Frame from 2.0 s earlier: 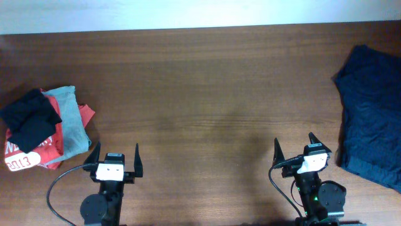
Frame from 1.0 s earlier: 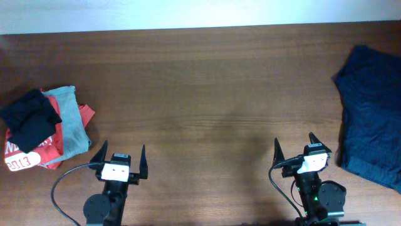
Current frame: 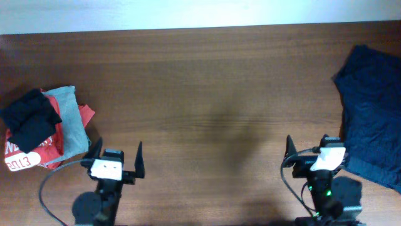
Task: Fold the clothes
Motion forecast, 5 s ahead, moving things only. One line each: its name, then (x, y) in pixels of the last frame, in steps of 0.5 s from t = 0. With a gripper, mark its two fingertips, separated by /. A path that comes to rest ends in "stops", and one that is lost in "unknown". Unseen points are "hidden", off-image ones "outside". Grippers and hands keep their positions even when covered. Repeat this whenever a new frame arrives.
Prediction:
navy blue shorts: (375, 116) (375, 116) (374, 115) (373, 114) (273, 100) (273, 100) (273, 100) (256, 104) (224, 109) stops
robot's left gripper: (102, 138)/(139, 143) (108, 120)/(143, 126) (117, 120)/(150, 127) (117, 120)/(150, 126) (117, 118)/(150, 124) (151, 117)/(178, 127) (206, 121)/(227, 130) (212, 138)/(213, 138) (153, 121)/(176, 118) (181, 128)/(205, 129) (181, 133)/(204, 133)
robot's right gripper: (290, 135)/(325, 135) (297, 105)/(333, 106) (334, 144)/(363, 159) (329, 147)/(336, 151) (215, 117)/(230, 115) (287, 74)/(319, 77) (314, 81)/(345, 91) (314, 81)/(345, 91) (303, 82)/(313, 83) (278, 92)/(278, 92) (278, 106)/(278, 106)

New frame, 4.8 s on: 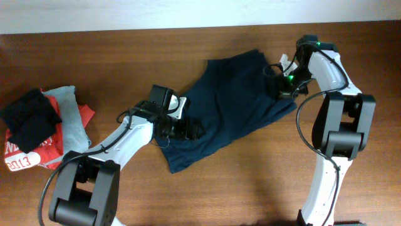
navy blue shorts: (224, 109) (229, 115) (233, 118) (234, 119) (237, 118) (207, 117) (178, 112) (184, 102) (195, 100) (189, 103) (180, 104)
robot's left gripper: (182, 131)/(205, 131) (167, 129)/(190, 125) (157, 130)/(179, 124) (151, 138)/(175, 130) (171, 129)/(178, 126) (148, 132)/(149, 132) (109, 107)/(110, 107) (146, 84)/(147, 84) (153, 86)/(153, 86) (139, 93)/(140, 92) (132, 92)/(133, 92)
robot's right gripper: (276, 98)/(277, 98) (285, 123)/(285, 123) (290, 142)/(291, 142) (296, 122)/(297, 122) (296, 121)/(298, 122) (296, 120)/(297, 121) (290, 112)/(291, 112) (271, 115)/(272, 115) (256, 118)/(256, 118) (242, 99)/(242, 99) (198, 105)/(198, 105)

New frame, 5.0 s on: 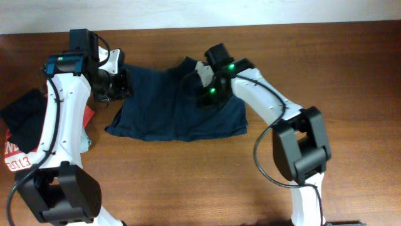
navy blue shorts: (180, 104) (167, 109) (166, 111) (167, 111) (174, 112) (182, 113) (190, 115) (192, 117) (198, 118) (205, 116) (207, 115)
robot's left gripper: (132, 92)/(133, 92) (131, 90)/(132, 90) (130, 90)/(131, 90) (131, 90)/(131, 90) (139, 88)/(140, 88) (163, 85)/(164, 85) (193, 86)/(193, 86) (202, 89)/(203, 89) (207, 91)/(208, 91) (214, 88)/(219, 89) (206, 87)/(211, 88)
robot's right gripper: (198, 105)/(198, 105) (167, 126)/(168, 126) (164, 132)/(166, 132) (213, 104)/(215, 105) (223, 119)/(226, 119) (223, 120)/(226, 120) (223, 124)/(226, 124) (223, 125)/(226, 125) (228, 127)/(229, 128) (251, 120)/(253, 120) (257, 129)/(261, 129)

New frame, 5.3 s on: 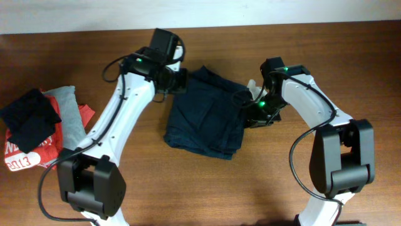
navy blue shorts: (207, 114) (207, 114) (207, 114) (225, 109) (229, 110) (229, 110) (230, 109) (230, 109) (230, 110) (225, 124) (216, 144)
robot's left gripper: (176, 85)/(182, 85) (169, 85)/(175, 85) (169, 86)/(175, 86) (168, 87)/(174, 87) (167, 87)/(175, 87) (163, 71)/(175, 72) (158, 76)/(171, 76) (155, 77)/(174, 78) (155, 78)/(174, 79) (152, 80)/(175, 81) (145, 80)/(171, 81)
robot's right gripper: (242, 127)/(248, 127) (224, 135)/(231, 135) (222, 135)/(222, 135) (254, 117)/(255, 117) (271, 109)/(276, 109) (230, 119)/(235, 118) (229, 132)/(236, 130) (232, 107)/(243, 104) (227, 98)/(240, 95) (218, 126)/(232, 117) (211, 149)/(220, 137)

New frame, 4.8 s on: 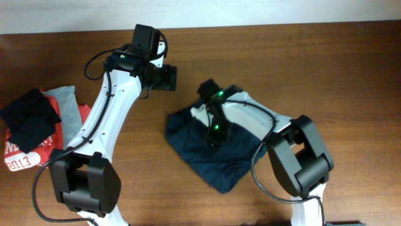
navy blue shorts: (217, 143) (216, 146) (216, 146) (219, 148) (222, 150) (222, 150) (222, 150) (223, 154) (196, 140) (128, 100) (78, 83)
robot's left gripper: (149, 79)/(173, 81) (149, 81)/(176, 85) (174, 112)/(193, 122) (188, 126)/(203, 136) (192, 131)/(206, 141) (192, 131)/(206, 141) (196, 134)/(210, 145) (205, 147)/(206, 148) (192, 135)/(193, 135) (115, 85)/(117, 85) (68, 90)/(70, 90)
robot's right gripper: (211, 147)/(221, 135) (216, 123)/(230, 109) (228, 118)/(245, 105) (229, 120)/(246, 108) (247, 135)/(267, 127) (252, 164)/(272, 160) (241, 152)/(260, 149) (241, 153)/(259, 150) (251, 141)/(271, 138) (274, 129)/(298, 128) (274, 130)/(298, 128)

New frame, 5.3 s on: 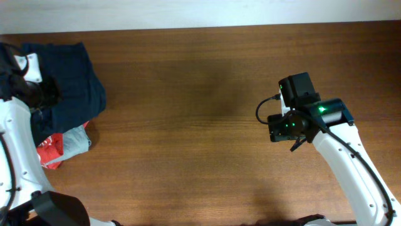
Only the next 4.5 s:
navy blue shorts: (60, 90) (41, 99) (38, 110) (40, 118) (43, 122) stops
robot's left gripper: (52, 96)/(54, 95) (27, 105)/(29, 104) (15, 121)/(17, 119) outside/(11, 125) (20, 120)/(34, 104) (92, 82)/(124, 81) (96, 87)/(131, 90) (100, 137)/(139, 147) (108, 169)/(144, 178) (108, 169)/(144, 178)
robot's right gripper: (274, 130)/(298, 128) (274, 130)/(298, 128) (274, 131)/(298, 128) (274, 131)/(298, 128) (262, 123)/(293, 119) (264, 91)/(295, 90) (287, 111)/(320, 117) (282, 147)/(316, 147) stops

